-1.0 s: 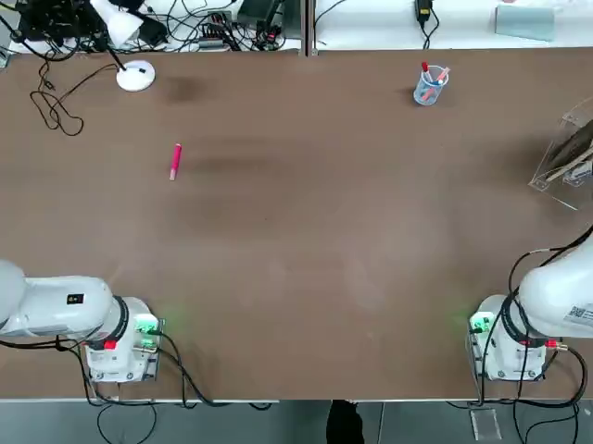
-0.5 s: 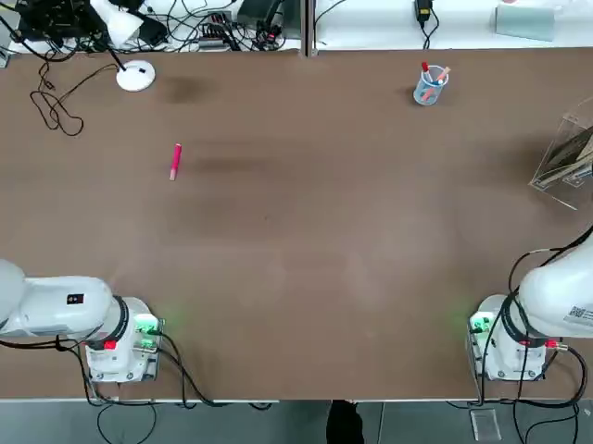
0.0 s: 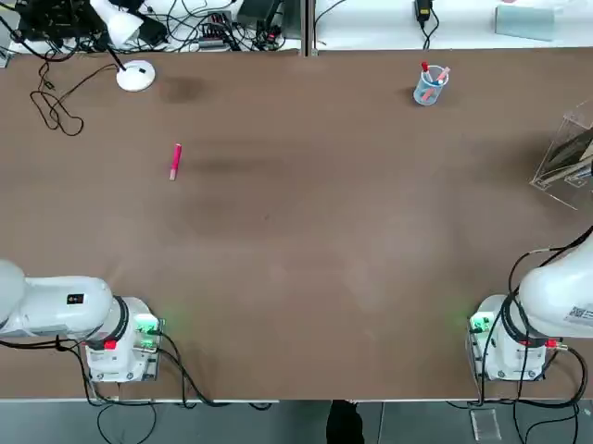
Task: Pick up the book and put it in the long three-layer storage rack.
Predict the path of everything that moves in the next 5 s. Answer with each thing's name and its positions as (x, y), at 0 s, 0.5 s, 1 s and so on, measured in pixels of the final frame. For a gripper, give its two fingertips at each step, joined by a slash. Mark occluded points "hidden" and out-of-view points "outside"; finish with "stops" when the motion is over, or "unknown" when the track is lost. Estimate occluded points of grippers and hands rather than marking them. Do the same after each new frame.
right gripper: outside outside outside outside outside (547, 79)/(582, 87) (539, 71)/(573, 77) (520, 63)/(555, 69) (504, 53)/(539, 60) (512, 43)/(550, 48) (519, 41)/(559, 45)

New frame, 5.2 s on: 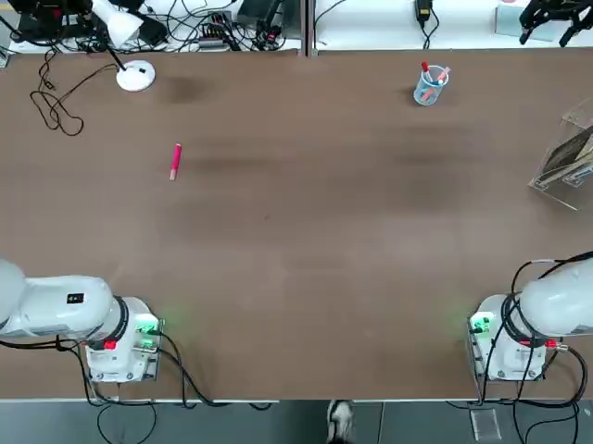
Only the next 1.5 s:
right gripper: (522, 43)/(562, 45) (540, 28)/(581, 29) (544, 25)/(586, 23) (539, 36)/(579, 33)

